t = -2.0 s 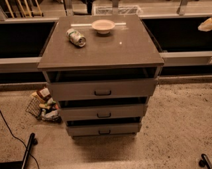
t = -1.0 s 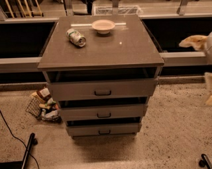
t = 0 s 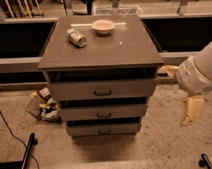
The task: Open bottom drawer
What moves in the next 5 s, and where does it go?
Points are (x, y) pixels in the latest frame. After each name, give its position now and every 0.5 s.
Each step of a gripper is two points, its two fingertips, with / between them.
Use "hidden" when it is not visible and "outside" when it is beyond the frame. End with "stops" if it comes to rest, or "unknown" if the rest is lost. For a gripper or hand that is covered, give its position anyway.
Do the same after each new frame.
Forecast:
robot gripper with yellow fingers: (158, 71)/(181, 126) (149, 81)/(169, 129) (138, 90)/(155, 133) (134, 94)/(150, 134) (130, 98)/(145, 135) (126, 102)/(141, 137) (124, 106)/(139, 140) (122, 112)/(138, 144) (122, 116)/(137, 147) (122, 119)/(137, 148) (122, 122)/(136, 150)

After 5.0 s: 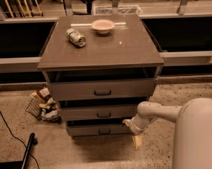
grey drawer with black handle: (104, 127) (104, 127) (104, 127) (104, 127) (104, 127) (104, 127) (104, 127) (104, 127) (104, 127) (104, 129) (104, 133)
robot gripper with yellow fingers: (122, 122)/(136, 150) (122, 123)/(135, 150) (123, 124)/(136, 152) (122, 125)/(134, 152) (121, 124)/(132, 150) (120, 123)/(131, 148) (120, 122)/(129, 146) (120, 121)/(128, 145) (120, 122)/(125, 143) (119, 125)/(122, 139) (120, 134)/(121, 139)

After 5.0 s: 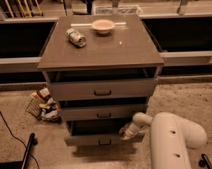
grey drawer with black handle: (104, 133) (104, 135) (104, 135) (104, 135) (104, 134) (104, 134) (104, 134) (104, 135) (104, 137) (104, 140) (104, 140)
robot gripper with yellow fingers: (120, 134)/(121, 139) (120, 137)/(121, 142) (120, 137)/(121, 142) (118, 131)/(123, 145) (117, 126)/(124, 149) (115, 128)/(124, 152) (114, 131)/(124, 156) (113, 135)/(119, 155) (113, 140)/(116, 151) (113, 146)/(116, 155) (112, 147)/(116, 155)

